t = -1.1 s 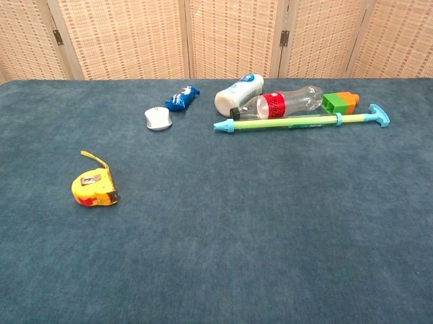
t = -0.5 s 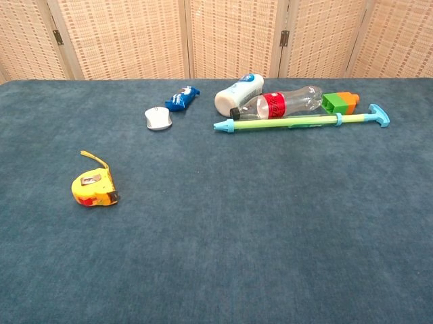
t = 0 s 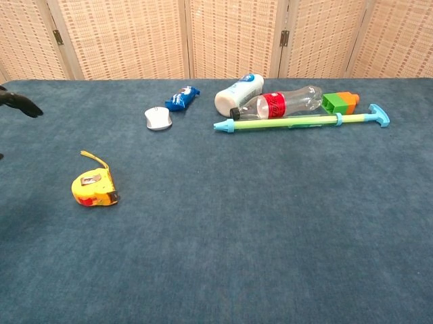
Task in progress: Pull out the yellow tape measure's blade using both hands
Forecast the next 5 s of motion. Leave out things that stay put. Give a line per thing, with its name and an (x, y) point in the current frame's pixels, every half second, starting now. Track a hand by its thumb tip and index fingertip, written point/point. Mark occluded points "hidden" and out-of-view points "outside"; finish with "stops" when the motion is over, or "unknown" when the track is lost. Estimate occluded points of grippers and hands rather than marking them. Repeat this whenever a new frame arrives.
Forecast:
yellow tape measure: (95, 187) (95, 187) (94, 187) (90, 189) (85, 191) (85, 191) (86, 191) (93, 167) (108, 133) (129, 105) (147, 91)
left robot hand: (3, 156)/(42, 113) (66, 180)/(111, 153) (77, 195)/(122, 168) (69, 200)/(111, 173) (59, 204)/(100, 169) (65, 208)/(101, 173) (68, 207)/(99, 175) (78, 185)/(104, 150) (93, 152)/(119, 113) (113, 127)/(138, 82) (132, 114)/(156, 65)
right robot hand: outside outside outside outside outside outside outside outside (426, 60)/(406, 29) (326, 70)/(303, 44) (231, 80)/(216, 64)

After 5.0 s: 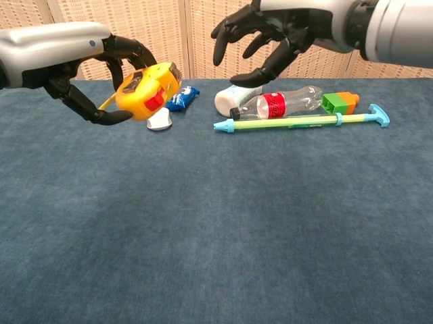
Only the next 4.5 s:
yellow tape measure: (147, 91) (154, 90) (158, 97) (156, 99) (155, 101) (154, 103) (153, 104) (144, 105) (148, 100) (161, 91)
left robot hand: (132, 114)/(156, 65) (138, 115)/(163, 64) (142, 122)/(167, 71) (141, 123)/(167, 73) (139, 125)/(165, 76) (139, 128)/(164, 79) (137, 128)/(162, 80) (118, 133)/(142, 87) (94, 142)/(116, 100) (81, 145)/(103, 105)
right robot hand: (231, 80)/(216, 64) (203, 81)/(192, 67) (192, 84)/(185, 72) (189, 90)/(185, 77) (190, 91)/(190, 80) (189, 91)/(194, 81) (187, 88)/(200, 79) (208, 77)/(224, 65) (255, 53)/(275, 38) (291, 33)/(313, 16)

